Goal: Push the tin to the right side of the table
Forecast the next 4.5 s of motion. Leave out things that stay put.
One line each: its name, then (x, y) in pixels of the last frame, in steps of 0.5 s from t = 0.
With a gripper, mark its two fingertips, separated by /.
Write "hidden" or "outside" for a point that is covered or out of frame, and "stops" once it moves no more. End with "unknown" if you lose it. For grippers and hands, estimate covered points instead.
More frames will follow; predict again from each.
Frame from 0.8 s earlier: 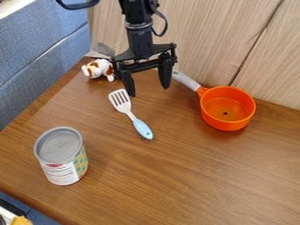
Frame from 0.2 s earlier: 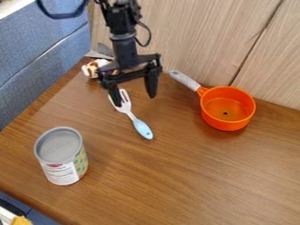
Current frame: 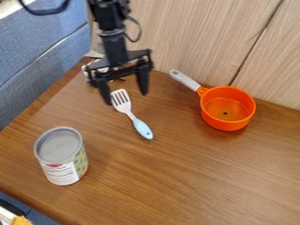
tin can with patterned label: (61, 155) (61, 155) (62, 156) (63, 156) (65, 157) (82, 162) (106, 170) (128, 175) (157, 178) (187, 183)
black robot gripper: (109, 105)/(144, 94) (59, 114)/(100, 103) (25, 128)/(68, 115) (16, 149)/(56, 132) (7, 170)/(45, 150) (29, 177)/(63, 155) (71, 177)/(102, 153) (102, 180)/(133, 156) (130, 179)/(159, 155) (161, 176)/(192, 153)

